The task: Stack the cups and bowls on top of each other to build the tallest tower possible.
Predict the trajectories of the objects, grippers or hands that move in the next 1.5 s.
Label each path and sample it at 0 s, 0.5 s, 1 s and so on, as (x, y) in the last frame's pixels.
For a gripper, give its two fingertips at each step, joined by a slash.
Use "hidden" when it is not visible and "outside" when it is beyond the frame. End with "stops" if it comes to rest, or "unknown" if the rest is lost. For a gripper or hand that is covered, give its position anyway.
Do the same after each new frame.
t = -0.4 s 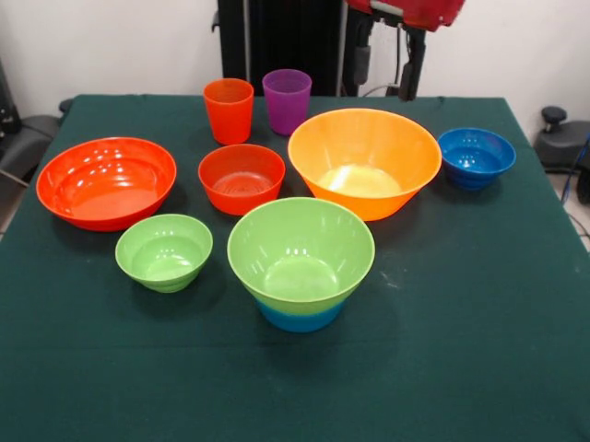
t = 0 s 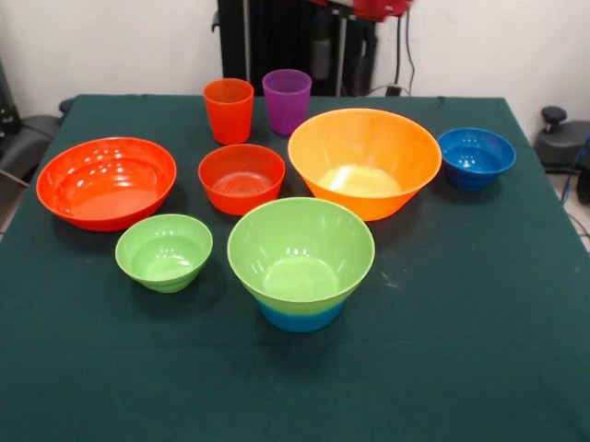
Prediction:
gripper: (355, 92)/(323, 79) (258, 98)/(235, 84) (284, 84)/(259, 73) (336, 59)/(305, 53)

